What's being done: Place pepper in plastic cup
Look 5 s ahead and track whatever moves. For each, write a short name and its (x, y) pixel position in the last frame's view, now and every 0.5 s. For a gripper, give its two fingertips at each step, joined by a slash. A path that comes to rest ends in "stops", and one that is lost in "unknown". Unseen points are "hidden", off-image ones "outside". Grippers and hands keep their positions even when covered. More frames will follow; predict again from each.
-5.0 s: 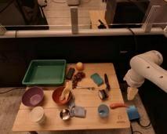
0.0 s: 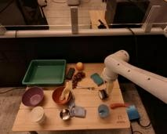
robot's right gripper: (108, 91)/(101, 76) (106, 89)/(99, 74) (103, 88)/(96, 73) (101, 88)/(94, 73) (100, 87)/(93, 73) (103, 88)/(95, 74) (113, 95)/(103, 80) (117, 101)/(108, 85) (121, 109)/(112, 91) (121, 112)/(113, 94) (122, 111)/(115, 94)

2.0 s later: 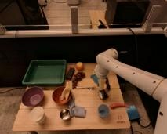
robot's right gripper: (100, 87)/(93, 73) (103, 88)/(95, 74) (113, 95)/(103, 80) (117, 101)/(108, 85) (121, 109)/(112, 91) (121, 112)/(113, 94) (122, 111)/(115, 94) (123, 112)/(117, 94) (120, 110)/(116, 98) (118, 105)/(117, 103) (117, 105)/(115, 102)

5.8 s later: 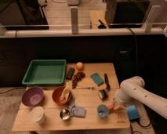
red chili pepper: (115, 105) (115, 102) (113, 101) (109, 104) (106, 108) (102, 111) (100, 112) stops
robot's right gripper: (113, 104)/(113, 103) (115, 101)/(114, 100) (113, 100)/(112, 99) (109, 102)/(109, 100) (105, 106)/(105, 105) (103, 111)/(101, 107) (105, 117)/(96, 102) (107, 118)/(95, 100) (107, 118)/(96, 100) stops

